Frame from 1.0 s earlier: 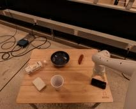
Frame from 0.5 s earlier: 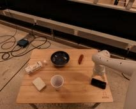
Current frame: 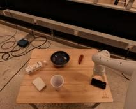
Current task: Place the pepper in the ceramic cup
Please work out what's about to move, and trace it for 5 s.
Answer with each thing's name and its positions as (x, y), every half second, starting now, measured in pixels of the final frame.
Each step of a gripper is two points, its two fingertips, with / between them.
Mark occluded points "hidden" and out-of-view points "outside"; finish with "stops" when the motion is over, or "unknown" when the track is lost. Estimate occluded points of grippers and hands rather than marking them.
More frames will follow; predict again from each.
robot's right gripper: (103, 82)/(90, 80) (103, 82)/(90, 80) (103, 82)/(90, 80) (103, 82)/(90, 80) (103, 80)/(90, 78) (97, 72)/(85, 70) (92, 67)/(81, 65) (90, 64)/(79, 62) (88, 62)/(77, 61) (85, 62)/(76, 61) (81, 60)/(78, 60)

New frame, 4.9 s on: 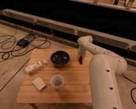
red chili pepper: (81, 59) (83, 60) (83, 63) (76, 67) (70, 71) (65, 75) (60, 76) (58, 76) (56, 76) (55, 75) (55, 75)
robot's right gripper: (82, 61)/(78, 61) (82, 60)/(82, 60) (84, 64)/(83, 64) (78, 69)/(77, 69) (70, 72)/(69, 72) (65, 77)/(64, 77) (61, 78)/(60, 79) (58, 78)/(57, 78) (55, 78)/(54, 78) (57, 76)/(50, 81) (60, 74)/(50, 82)

